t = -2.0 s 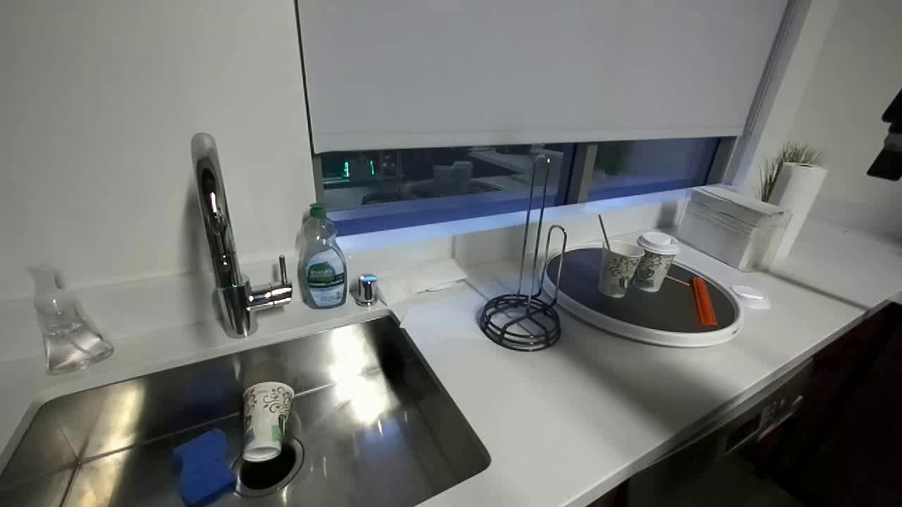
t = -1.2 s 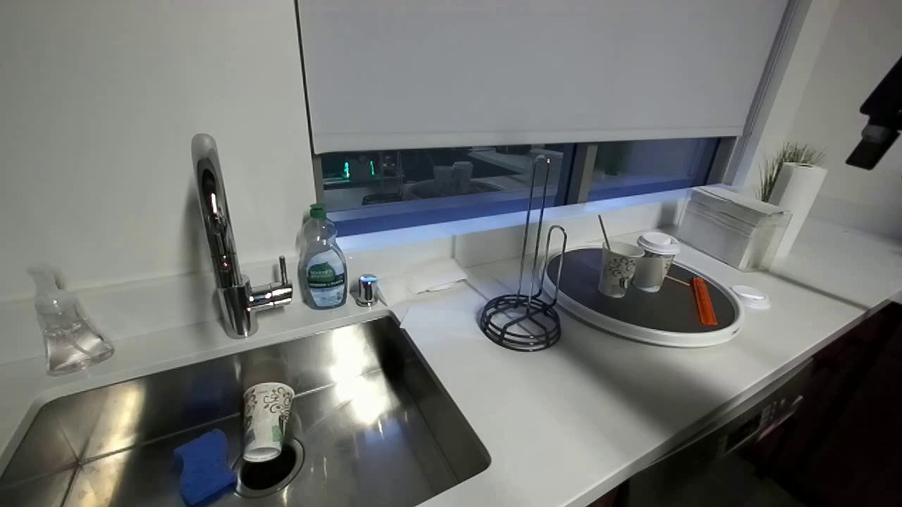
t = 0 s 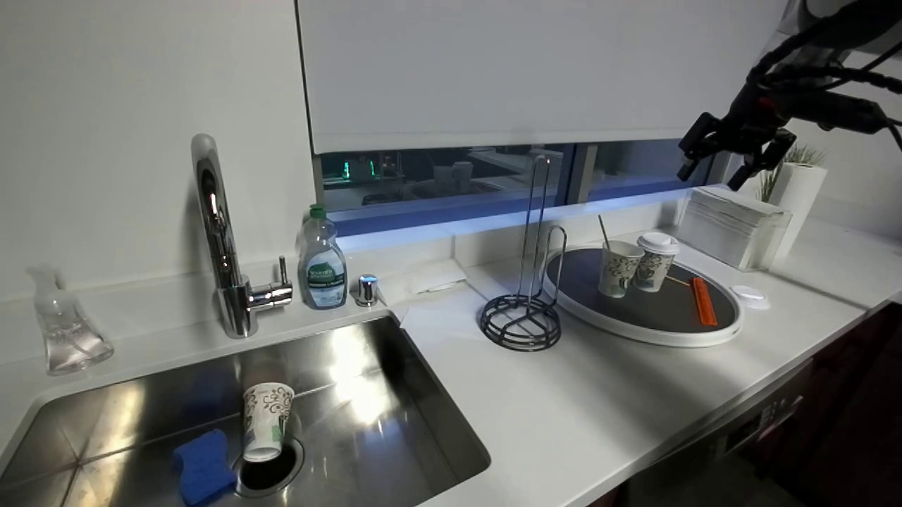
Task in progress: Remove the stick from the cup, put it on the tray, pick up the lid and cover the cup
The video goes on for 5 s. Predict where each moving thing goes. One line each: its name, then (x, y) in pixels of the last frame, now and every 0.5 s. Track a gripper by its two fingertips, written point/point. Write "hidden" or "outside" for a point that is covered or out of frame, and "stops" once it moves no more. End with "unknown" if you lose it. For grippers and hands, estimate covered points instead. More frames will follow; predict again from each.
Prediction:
gripper: (730, 188)/(684, 180) (728, 188)/(680, 179) (686, 215)/(640, 205) (649, 210)/(610, 203) (637, 213)/(607, 213) (635, 212)/(607, 214) (621, 219)/(603, 227) (605, 222)/(591, 230) (594, 225)/(590, 228) (596, 215)/(595, 215) (594, 204)/(592, 205)

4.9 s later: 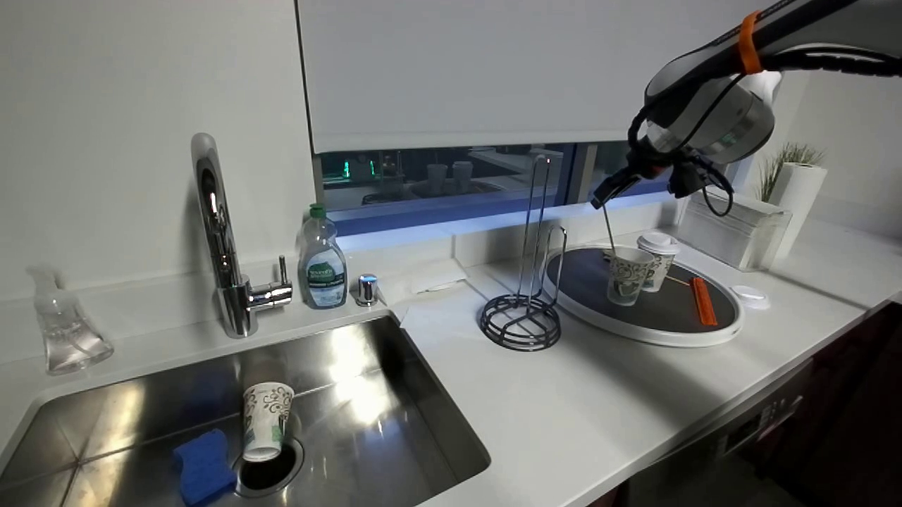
wooden stick: (612, 245) (618, 224) (625, 203) (654, 202) (684, 226) (686, 239) (685, 251) (650, 274) (633, 285) (631, 288) (629, 291)
gripper: (594, 206)/(593, 207) (596, 187)/(595, 188) (608, 164)/(607, 164) (635, 158)/(633, 158) (661, 186)/(659, 187) (658, 200)/(657, 200) (657, 214)/(655, 215) (658, 222)/(650, 225) (665, 218)/(642, 223) (703, 211)/(669, 209) (715, 215)/(678, 211)

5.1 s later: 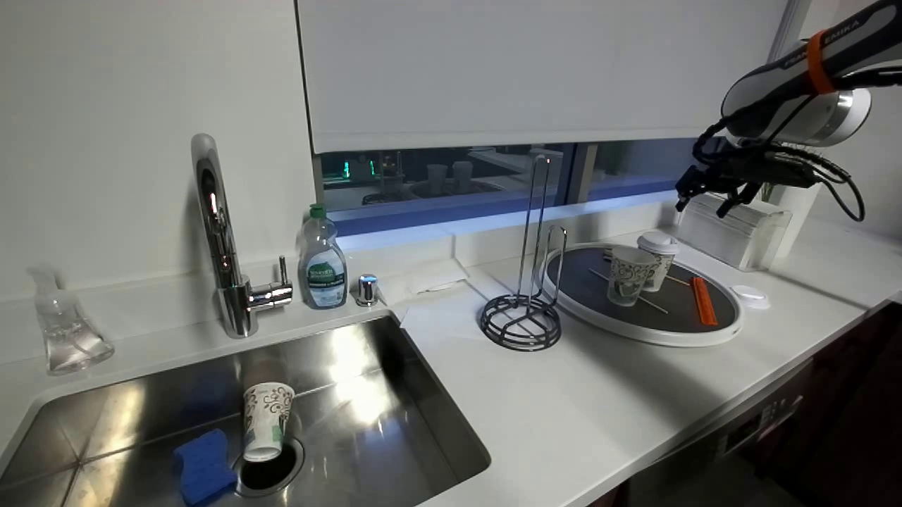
white plastic lid: (750, 297) (750, 297) (750, 297) (750, 297) (750, 297) (750, 297) (750, 297) (750, 297) (748, 292) (744, 282) (734, 279)
gripper: (718, 216)/(681, 211) (767, 234)/(723, 225) (771, 265)/(729, 252) (769, 277)/(728, 265) (766, 286)/(725, 275) (772, 294)/(731, 285) (774, 296)/(733, 287) (772, 297)/(731, 289) (765, 296)/(731, 289) (754, 290)/(739, 287) (753, 277)/(739, 274)

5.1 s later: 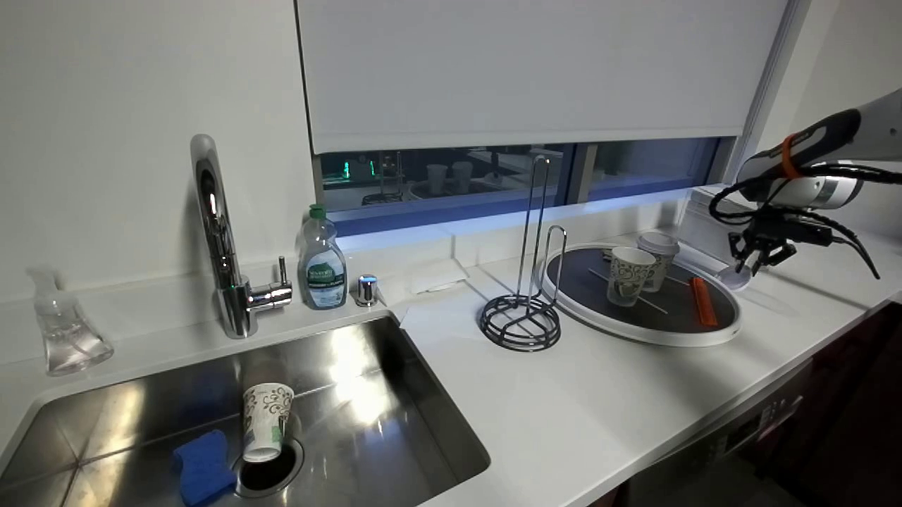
white plastic lid: (733, 279) (737, 285) (737, 286) (737, 286) (737, 285) (735, 281) (733, 269) (728, 249) (706, 246) (701, 243) (705, 275)
gripper: (753, 275)/(739, 272) (744, 254)/(744, 254) (753, 260)/(737, 257) (772, 279)/(734, 272) (764, 288)/(737, 283) (750, 286)/(747, 286) (753, 270)/(752, 270) (748, 245)/(747, 245) (722, 239)/(721, 239) (712, 232)/(711, 233) (718, 242)/(716, 245)

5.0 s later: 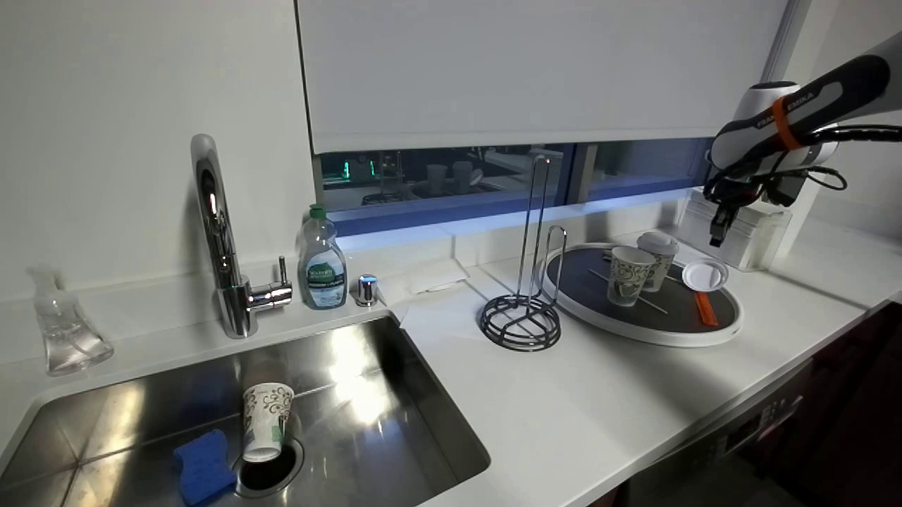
white plastic lid: (705, 275) (704, 275) (704, 276) (703, 276) (704, 276) (705, 277) (709, 273) (714, 259) (716, 251) (716, 246) (698, 241)
gripper: (718, 242)/(716, 245) (725, 238)/(716, 251) (734, 248)/(711, 257) (727, 261)/(697, 267) (714, 273)/(691, 278) (699, 277)/(693, 278) (698, 272)/(697, 273) (711, 255)/(710, 256) (707, 247)/(707, 248) (727, 241)/(727, 241) (702, 232)/(702, 231)

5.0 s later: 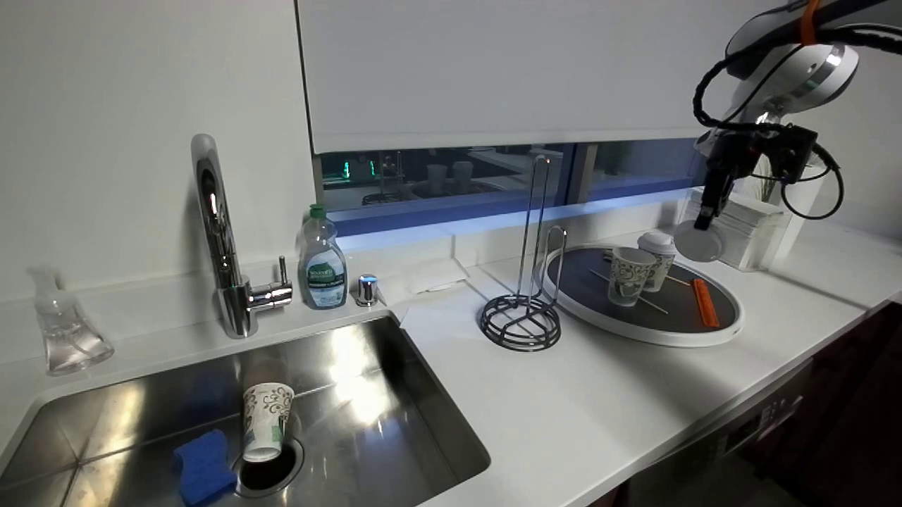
white plastic lid: (698, 241) (663, 238) (650, 226) (639, 213) (645, 214) (660, 221) (653, 228) (645, 235) stops
gripper: (702, 232)/(702, 231) (664, 224)/(664, 223) (644, 206)/(643, 205) (640, 199)/(640, 198) (650, 202)/(650, 200) (668, 206)/(668, 205) (657, 222)/(657, 220) (648, 222)/(647, 220) (644, 223)/(643, 221) (643, 224)/(641, 217) (643, 230)/(639, 211)

